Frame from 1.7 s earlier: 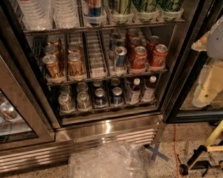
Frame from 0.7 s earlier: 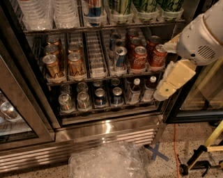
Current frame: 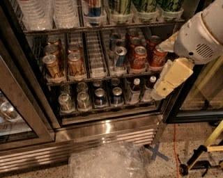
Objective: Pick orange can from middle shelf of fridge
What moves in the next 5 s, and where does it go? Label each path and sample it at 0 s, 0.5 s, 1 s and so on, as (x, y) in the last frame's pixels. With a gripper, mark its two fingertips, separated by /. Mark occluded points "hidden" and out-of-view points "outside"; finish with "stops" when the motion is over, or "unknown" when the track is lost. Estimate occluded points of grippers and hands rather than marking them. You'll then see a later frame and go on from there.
robot gripper: (153, 97)/(159, 47) (130, 106)/(142, 51) (91, 124)/(113, 67) (50, 140)/(85, 83) (41, 135)/(77, 82) (41, 127)/(77, 82) (44, 118)/(82, 86) (29, 124)/(76, 99) (33, 122)/(84, 99) (42, 118)/(95, 99) (52, 114)/(106, 98)

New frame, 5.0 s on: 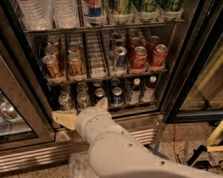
robot gripper: (52, 114)/(106, 98) (47, 102)/(99, 89) (42, 91)/(93, 79) (37, 80)/(87, 72) (32, 76)/(83, 72) (37, 73)/(81, 70) (45, 72)/(76, 70) (49, 73)/(72, 71) (41, 77)/(73, 73) (41, 76)/(72, 71) (41, 72)/(71, 68)

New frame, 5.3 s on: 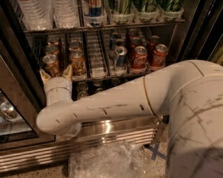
orange can: (53, 66) (53, 66) (53, 66) (53, 66) (53, 66) (54, 66) (53, 65) (53, 64) (51, 62) (49, 75) (47, 89)
orange can: (55, 56) (55, 56) (55, 56) (55, 56) (55, 56) (55, 56) (55, 56) (55, 56) (54, 57) (54, 61) (54, 64)
orange can: (56, 46) (56, 46) (56, 46) (56, 46) (56, 46) (56, 46) (56, 46) (56, 47) (56, 47) (55, 50) (55, 54)
robot gripper: (41, 70)/(70, 65) (41, 67)/(69, 63) (40, 64)/(67, 61) (40, 64)/(66, 61) (42, 64)/(63, 61) (42, 63)/(63, 61) (41, 63)/(62, 60) (41, 61)/(62, 59) (38, 59)/(60, 57) (34, 73)/(59, 69) (31, 87)/(58, 82)

